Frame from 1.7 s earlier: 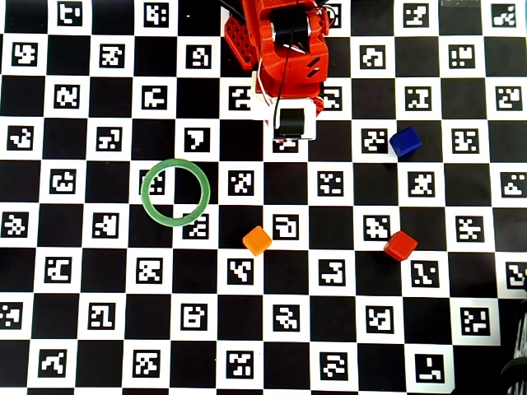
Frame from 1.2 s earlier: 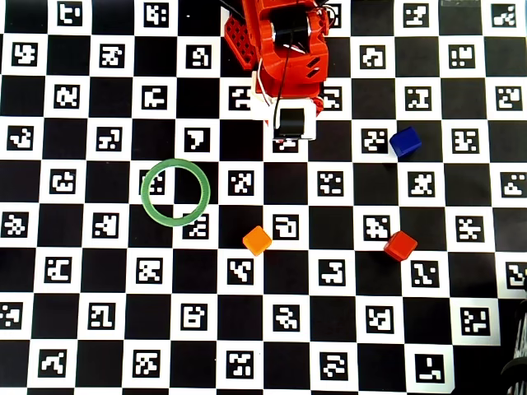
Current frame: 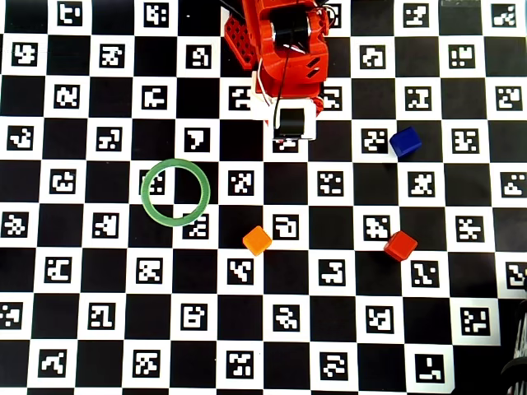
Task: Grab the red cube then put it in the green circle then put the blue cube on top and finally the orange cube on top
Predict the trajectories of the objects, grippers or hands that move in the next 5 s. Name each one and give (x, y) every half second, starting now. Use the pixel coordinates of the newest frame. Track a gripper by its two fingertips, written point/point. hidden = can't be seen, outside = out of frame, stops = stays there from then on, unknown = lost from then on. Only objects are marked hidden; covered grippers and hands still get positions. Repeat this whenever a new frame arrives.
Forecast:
red robot gripper: (285, 136)/(285, 130) (285, 136)/(285, 130) (286, 136)/(285, 130) (286, 136)/(285, 130) (295, 135)/(294, 129) (331, 126)/(332, 120) (375, 134)/(375, 117) (398, 184)/(393, 139) (422, 233)/(411, 160) (426, 254)/(416, 194) (422, 266)/(413, 213)

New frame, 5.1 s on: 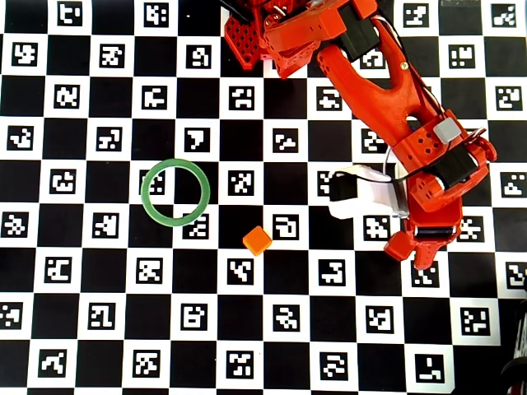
red robot gripper: (421, 268)/(412, 217) (405, 280)/(402, 229) (397, 284)/(399, 232) (391, 283)/(402, 234) (385, 282)/(404, 235) (386, 280)/(404, 235) (391, 268)/(403, 236) (388, 258)/(394, 234) (350, 248)/(348, 224) (274, 217)/(275, 193) (231, 191)/(232, 167)

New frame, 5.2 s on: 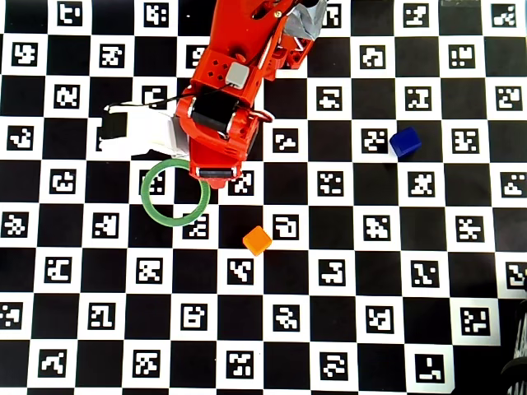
red robot gripper: (221, 184)/(221, 160) (201, 193)/(202, 169) (188, 200)/(190, 176) (184, 205)/(186, 180) (180, 210)/(183, 184) (179, 219)/(183, 184) (173, 229)/(179, 181) (168, 230)/(178, 174) (195, 224)/(206, 163) (249, 219)/(256, 151) (335, 210)/(326, 142)

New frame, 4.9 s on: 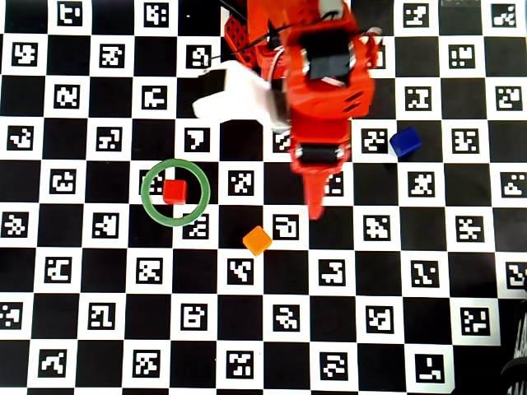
red robot gripper: (315, 218)/(310, 148) (413, 179)/(393, 118) (417, 169)/(399, 116) (416, 165)/(401, 118) (411, 168)/(397, 122) (419, 172)/(400, 125) (418, 178)/(400, 129) (417, 182)/(398, 132) (417, 181)/(397, 132) (415, 179)/(397, 132) (410, 172)/(398, 132)

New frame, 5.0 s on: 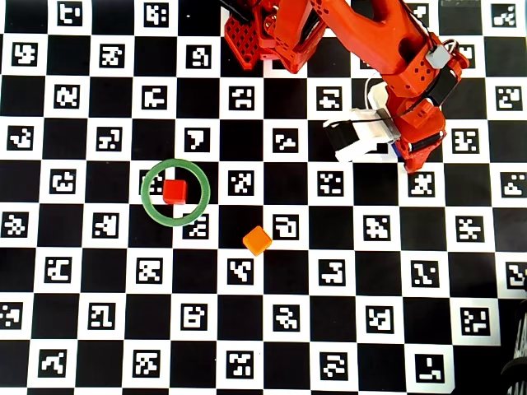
blue cube: (405, 142) (404, 141) (407, 139) hidden hidden hidden hidden hidden (170, 182) (172, 184) (173, 186)
red robot gripper: (410, 172)/(398, 132) (408, 154)/(399, 130) (410, 152)/(401, 128) (374, 188)/(366, 164) (324, 205)/(318, 182) (255, 197)/(252, 173) (186, 188)/(185, 165) (166, 191)/(166, 168) (168, 194)/(169, 171) (170, 197)/(172, 173) (170, 199)/(173, 176)

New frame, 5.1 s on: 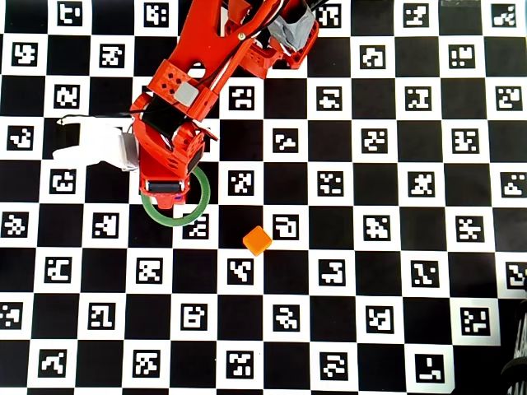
red robot gripper: (170, 200)/(173, 176) (170, 201)/(173, 177) (171, 201)/(173, 178) (172, 201)/(174, 177) (172, 201)/(175, 177) (171, 204)/(175, 177) (170, 211)/(175, 177) (166, 213)/(172, 172) (166, 209)/(175, 164) (195, 217)/(201, 168) (258, 253)/(255, 195)

